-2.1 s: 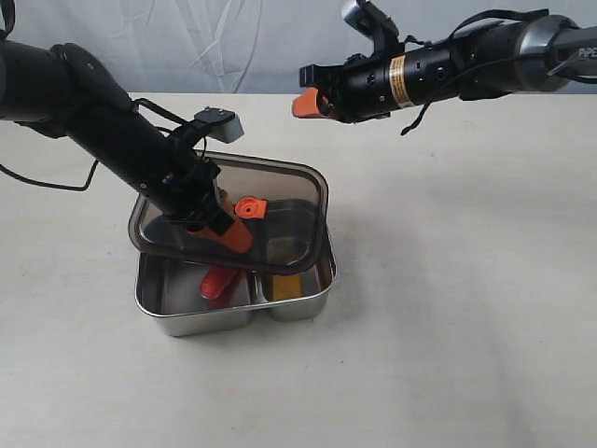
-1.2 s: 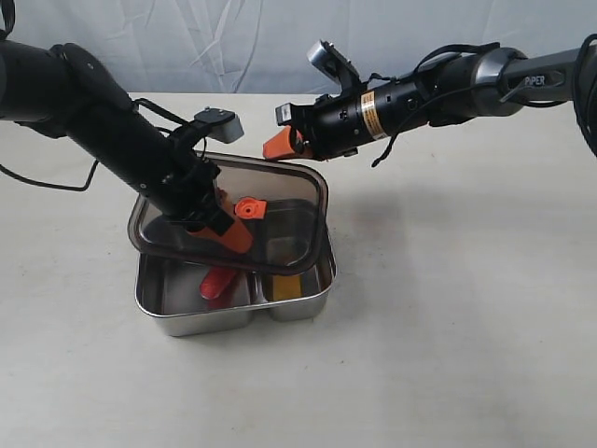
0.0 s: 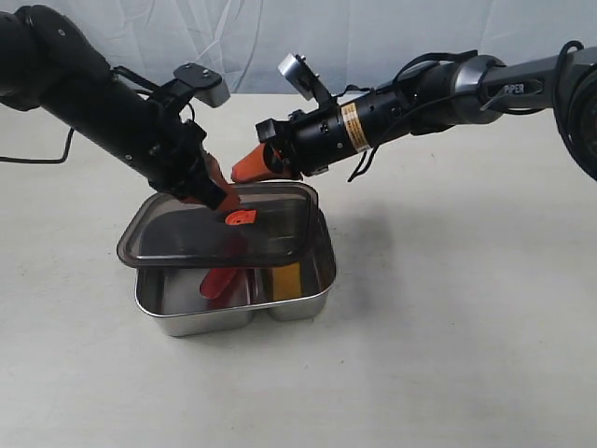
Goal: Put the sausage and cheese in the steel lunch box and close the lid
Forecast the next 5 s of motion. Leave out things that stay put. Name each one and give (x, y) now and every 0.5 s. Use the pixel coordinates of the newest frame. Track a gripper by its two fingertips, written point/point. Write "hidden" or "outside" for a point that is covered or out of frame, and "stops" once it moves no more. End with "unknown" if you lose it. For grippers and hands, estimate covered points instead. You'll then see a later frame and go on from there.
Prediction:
dark translucent lid with orange valve: (221, 225) (221, 225) (223, 233) (224, 240) (224, 258) (224, 258) (224, 258) (227, 258) (233, 263) (240, 266) (243, 267)
robot's left gripper: (237, 205)/(238, 206) (139, 146)/(139, 146) (153, 189)/(154, 189) (173, 197)/(173, 197) (162, 187)/(163, 187) (128, 245)/(129, 245) (118, 254)/(119, 254) (118, 267)/(118, 268) (118, 286)/(118, 286) (126, 291)/(127, 291) (84, 244)/(85, 244)
robot's right gripper: (233, 174)/(233, 174) (267, 138)/(267, 138) (274, 133)/(274, 133) (274, 133)/(274, 133) (289, 127)/(289, 127) (318, 107)/(318, 107) (378, 132)/(378, 132) (384, 149)/(384, 149) (385, 149)/(385, 149) (380, 163)/(380, 163) (370, 237)/(370, 237)

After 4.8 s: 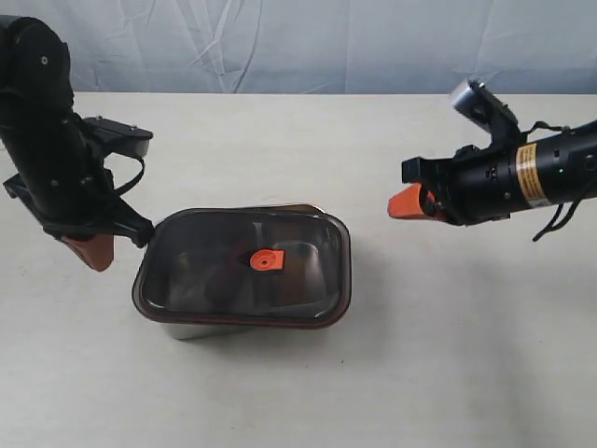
robot's left gripper: (103, 267)/(103, 267) (62, 227)/(62, 227) (50, 222)/(51, 222) (51, 223)/(52, 223) (53, 223)/(54, 223) (60, 219)/(60, 219) stops
robot's right gripper: (386, 212)/(386, 212) (359, 241)/(359, 241) (362, 239)/(362, 239) (357, 243)/(357, 243) (352, 229)/(352, 229) outside (430, 301)/(430, 301) (352, 350)/(352, 350) (350, 325)/(350, 325) (347, 306)/(347, 306) (351, 294)/(351, 294)

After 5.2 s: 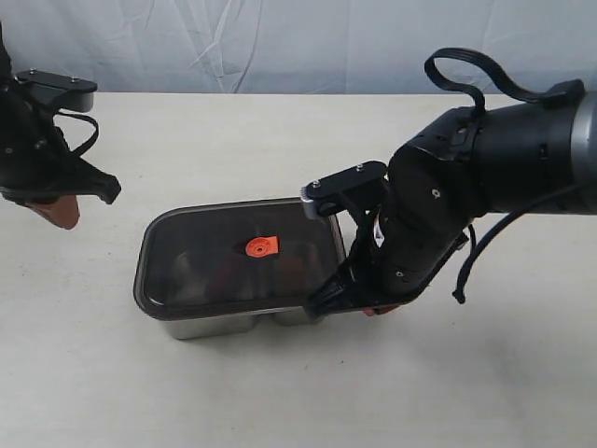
robot's left gripper: (72, 223)/(73, 223) (174, 197)/(174, 197) (176, 209)/(176, 209) (180, 231)/(180, 231) (177, 270)/(178, 270) (194, 217)/(195, 217) outside outside stops
robot's right gripper: (367, 303)/(367, 303) (361, 220)/(361, 220) (330, 249)/(330, 249) (321, 249)/(321, 249) (318, 273)/(318, 273) (334, 241)/(334, 241) (412, 209)/(412, 209) (520, 121)/(520, 121) outside outside outside

